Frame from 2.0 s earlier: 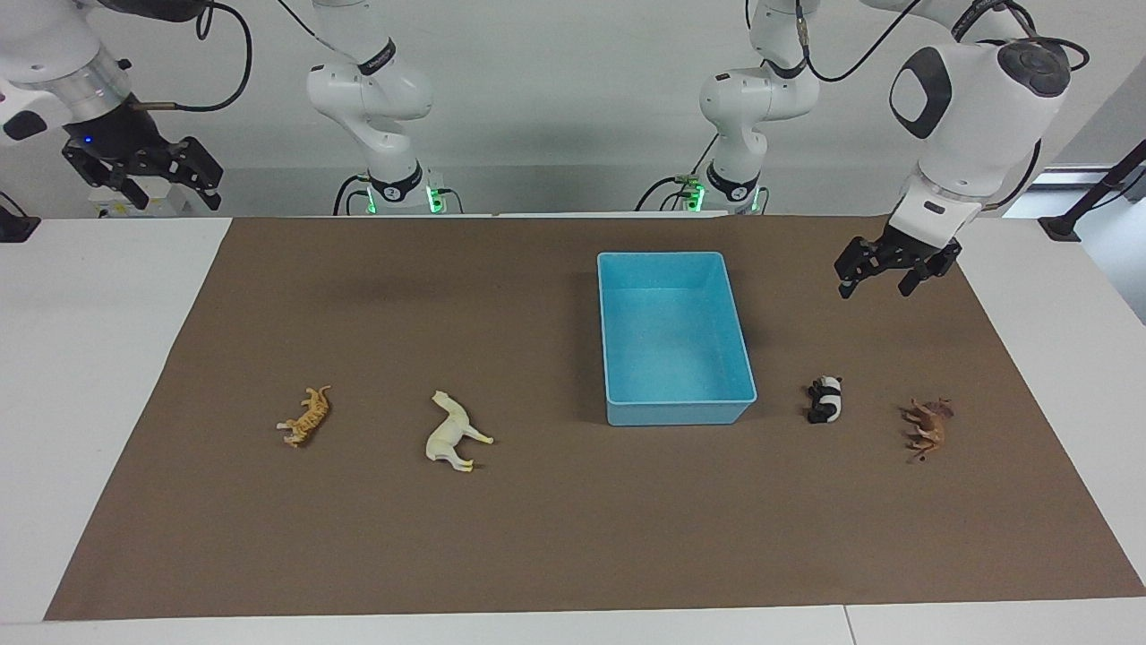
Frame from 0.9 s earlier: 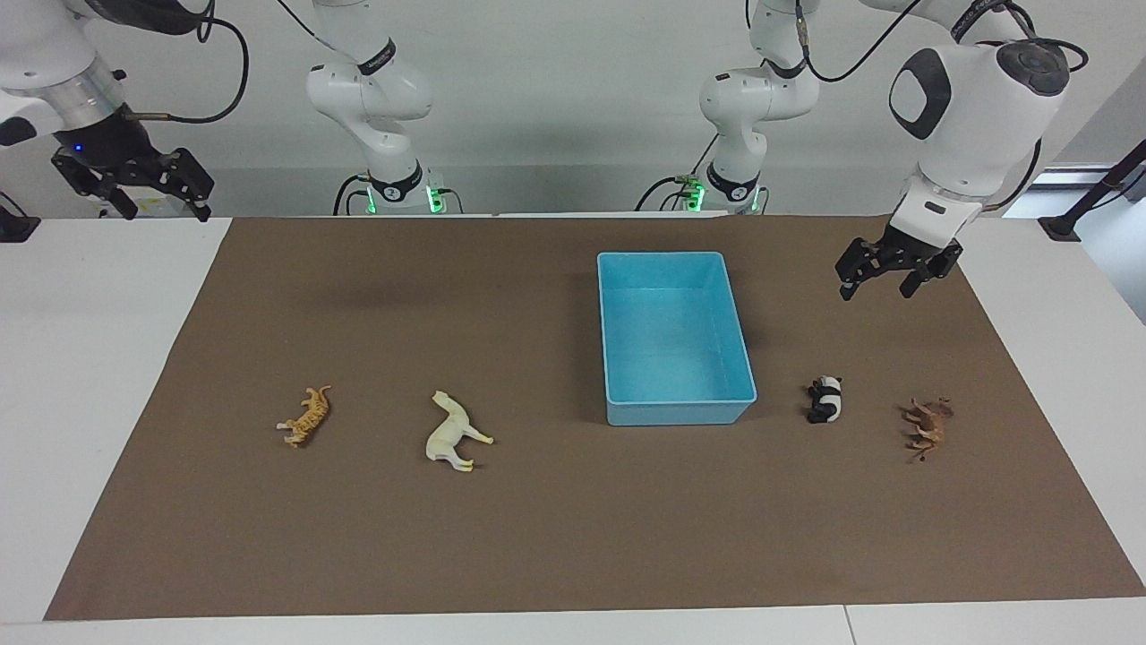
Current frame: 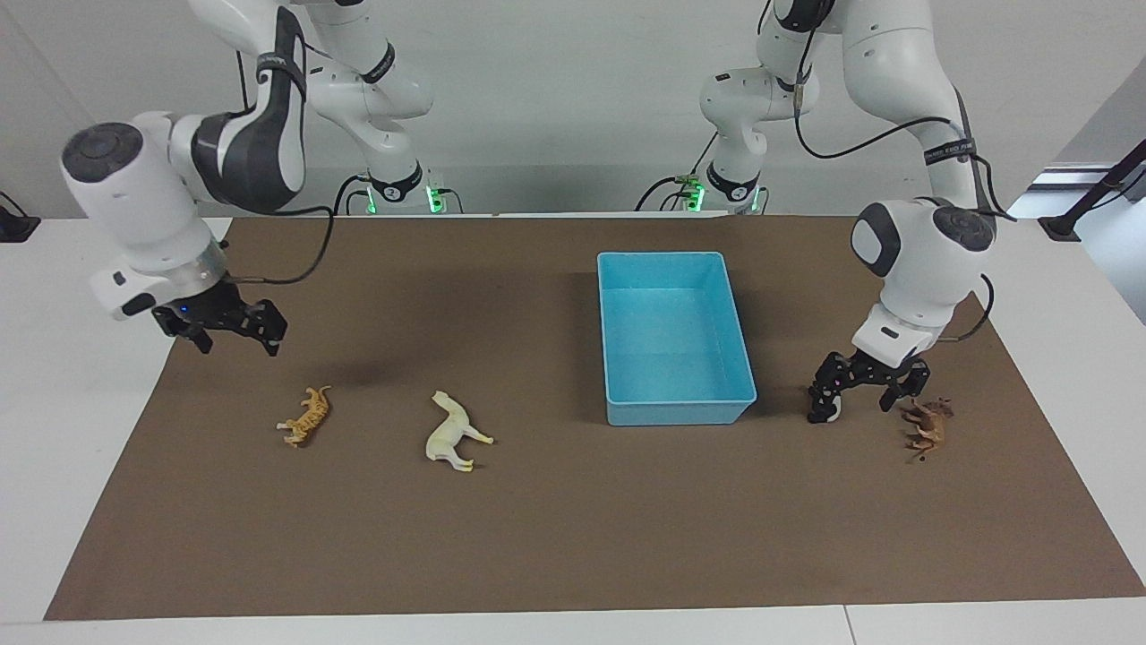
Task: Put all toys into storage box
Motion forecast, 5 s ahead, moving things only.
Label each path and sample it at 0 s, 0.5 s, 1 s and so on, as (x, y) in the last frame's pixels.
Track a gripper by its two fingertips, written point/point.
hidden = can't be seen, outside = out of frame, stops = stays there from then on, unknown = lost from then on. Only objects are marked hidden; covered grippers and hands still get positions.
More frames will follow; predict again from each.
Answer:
orange toy tiger: (308, 417) (308, 417) (306, 419) (301, 422) (304, 424) (353, 409) (415, 389) (477, 369) (540, 350) (602, 330) (644, 338)
robot's left gripper: (834, 404)/(888, 407) (826, 429)/(878, 440) (820, 427)/(872, 438) (815, 420)/(866, 431) (826, 406)/(876, 405) (825, 413)/(865, 398) (825, 413)/(865, 398) (825, 415)/(863, 396) (827, 417)/(862, 397) (827, 417)/(862, 397) (832, 424)/(861, 400)
robot's right gripper: (210, 350)/(272, 353) (265, 391)/(317, 402) (263, 410)/(309, 424) (277, 416)/(320, 431) (293, 425)/(320, 434) (295, 422)/(322, 431) (279, 386)/(308, 395) (362, 355)/(391, 368) (486, 337)/(510, 356) (576, 326)/(596, 344) (648, 334)/(664, 350)

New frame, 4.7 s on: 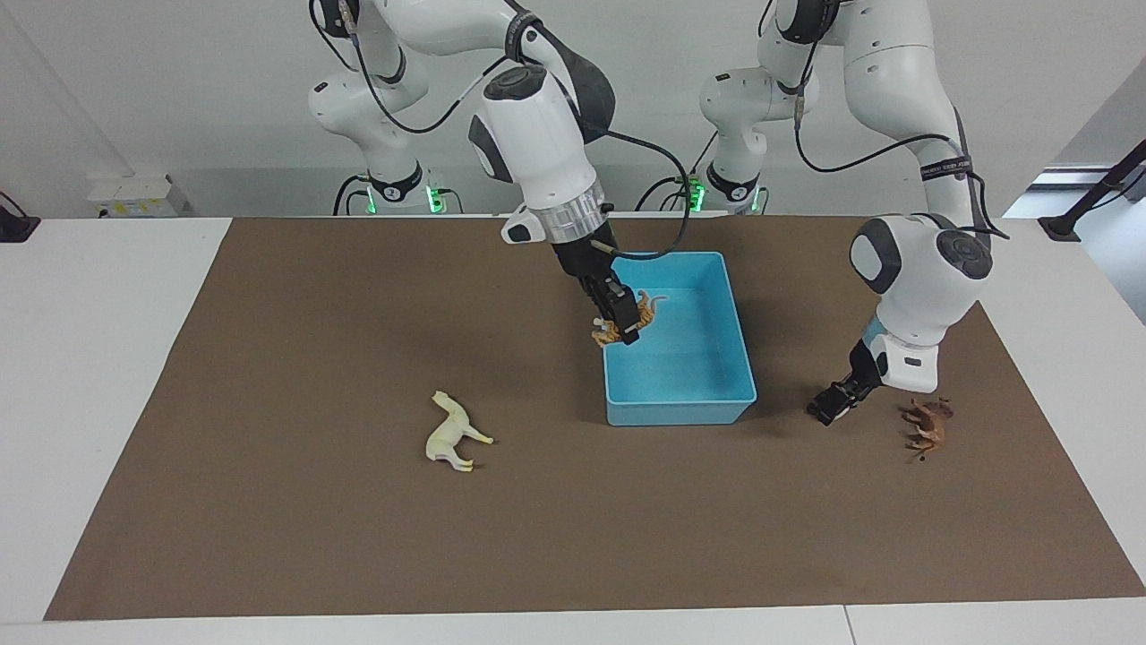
orange toy tiger: (625, 322) (656, 347) (686, 371) (700, 382) stops
robot's left gripper: (831, 422)/(861, 399) (832, 424)/(861, 400) (832, 424)/(861, 400) (839, 430)/(861, 402) (840, 431)/(861, 402) (846, 435)/(861, 404) (848, 436)/(861, 404) (848, 436)/(861, 404) (858, 440)/(863, 406) stops
robot's right gripper: (612, 324)/(630, 340) (676, 346)/(692, 361) (678, 337)/(703, 361) (645, 344)/(671, 373) (530, 363)/(560, 396) (405, 391)/(451, 414) (405, 418)/(454, 432) (407, 426)/(456, 439) (422, 430)/(466, 440) (433, 428)/(454, 433) (442, 404)/(463, 412)

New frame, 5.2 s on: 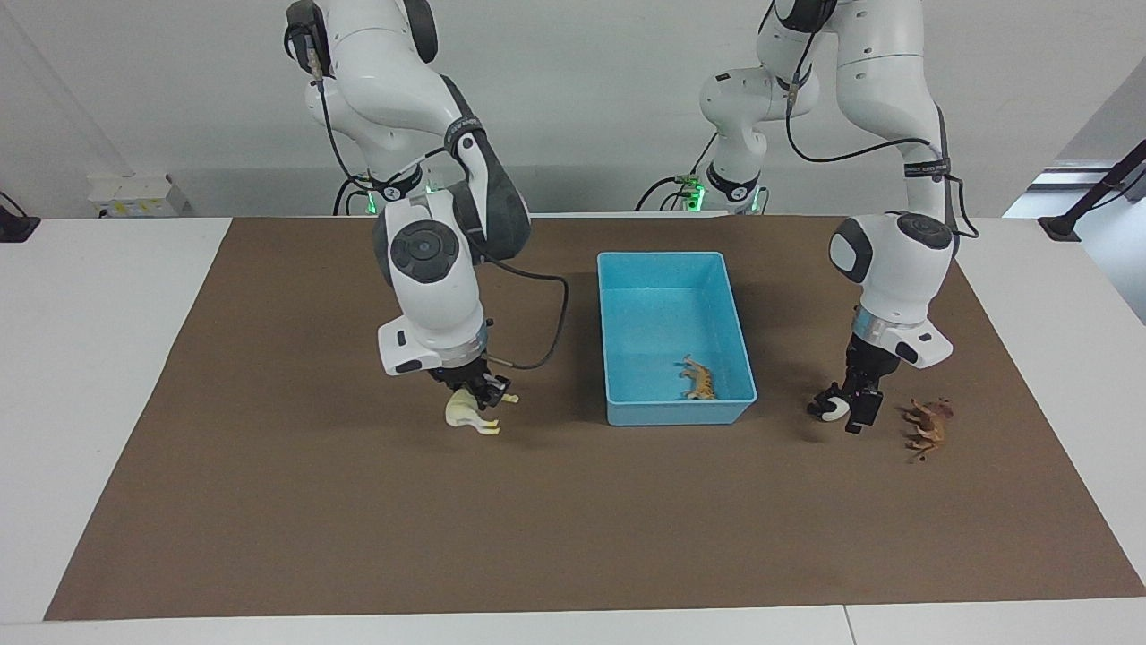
cream toy llama: (471, 407) (565, 384) (651, 353) (696, 330) (693, 342) (704, 353) stops
black and white toy panda: (829, 403) (831, 403) (833, 403) (835, 403) (836, 403) (839, 403) (842, 403) (802, 364) (668, 337) (620, 326) (620, 324)
robot's left gripper: (859, 432)/(853, 397) (836, 425)/(841, 391) (827, 416)/(838, 385) (810, 415)/(825, 384) (805, 413)/(821, 383) (817, 410)/(829, 390) (822, 407)/(827, 399) (803, 371)/(809, 362) (640, 306)/(654, 294) (712, 329)/(742, 298) (926, 370)/(940, 338)
robot's right gripper: (462, 396)/(483, 406) (564, 375)/(579, 390) (669, 368)/(675, 383) (703, 323)/(713, 336) (682, 317)/(700, 335) (658, 315)/(682, 344) (564, 321)/(594, 353) (431, 343)/(477, 366) (292, 335)/(350, 344) (217, 281)/(279, 285) (169, 246)/(230, 251)

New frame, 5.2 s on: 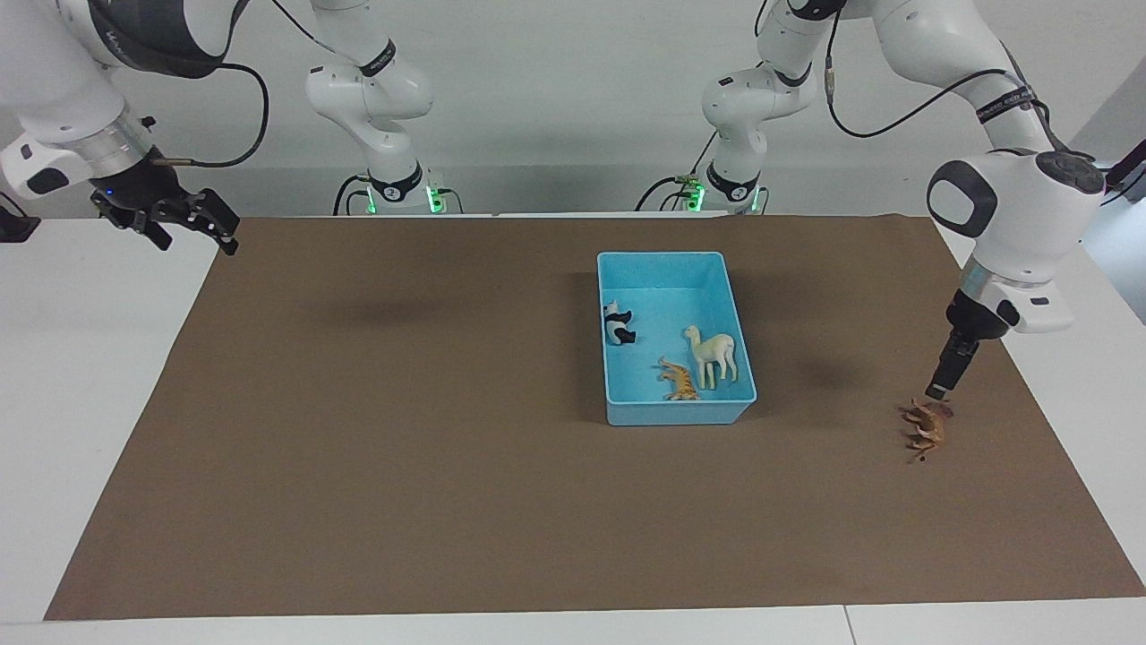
brown toy lion: (928, 428) (928, 428) (928, 428) (928, 428) (928, 428) (928, 428) (929, 428) (929, 428) (928, 427) (915, 412) (832, 347)
robot's left gripper: (941, 392)/(953, 359) (962, 425)/(985, 402) (985, 407)/(1027, 399) (955, 419)/(1006, 414) (937, 409)/(994, 418) (920, 402)/(976, 419) (922, 404)/(977, 422) (914, 408)/(968, 426) (907, 419)/(949, 432) (915, 410)/(951, 416) (817, 347)/(852, 340)
robot's right gripper: (168, 245)/(230, 250) (172, 244)/(234, 246) (155, 191)/(219, 188) (162, 200)/(226, 194) (152, 213)/(219, 209) (137, 217)/(206, 217) stops

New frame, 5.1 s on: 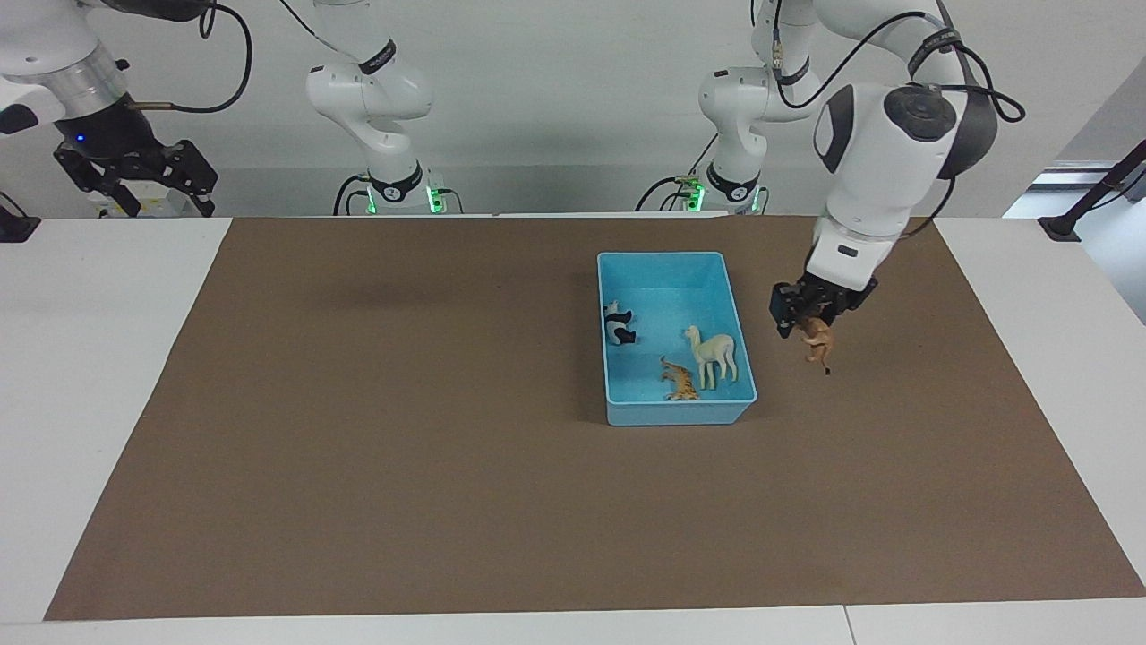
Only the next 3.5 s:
brown toy lion: (817, 335) (660, 355) (631, 363) stops
robot's left gripper: (792, 335)/(827, 327) (719, 322)/(769, 309) (791, 304)/(845, 294) (876, 255)/(934, 248) (874, 231)/(932, 225) (882, 232)/(940, 227) (865, 237)/(924, 233) (860, 237)/(919, 233)

